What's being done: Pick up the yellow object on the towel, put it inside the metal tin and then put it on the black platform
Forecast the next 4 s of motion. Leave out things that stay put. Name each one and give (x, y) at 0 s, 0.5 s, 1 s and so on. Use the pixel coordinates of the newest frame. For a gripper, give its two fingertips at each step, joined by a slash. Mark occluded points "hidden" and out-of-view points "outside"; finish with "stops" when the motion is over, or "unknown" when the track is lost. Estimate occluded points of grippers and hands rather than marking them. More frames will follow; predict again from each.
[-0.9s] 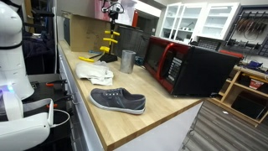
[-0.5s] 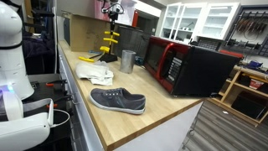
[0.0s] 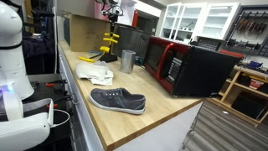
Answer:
gripper: (111, 36)/(111, 36) (111, 37)/(111, 36) (111, 34)/(112, 33) (112, 30)/(113, 29) (113, 25)/(110, 24) (110, 17)/(105, 17) (103, 11)/(98, 10) (97, 16)/(93, 15) (94, 20)/(91, 19)

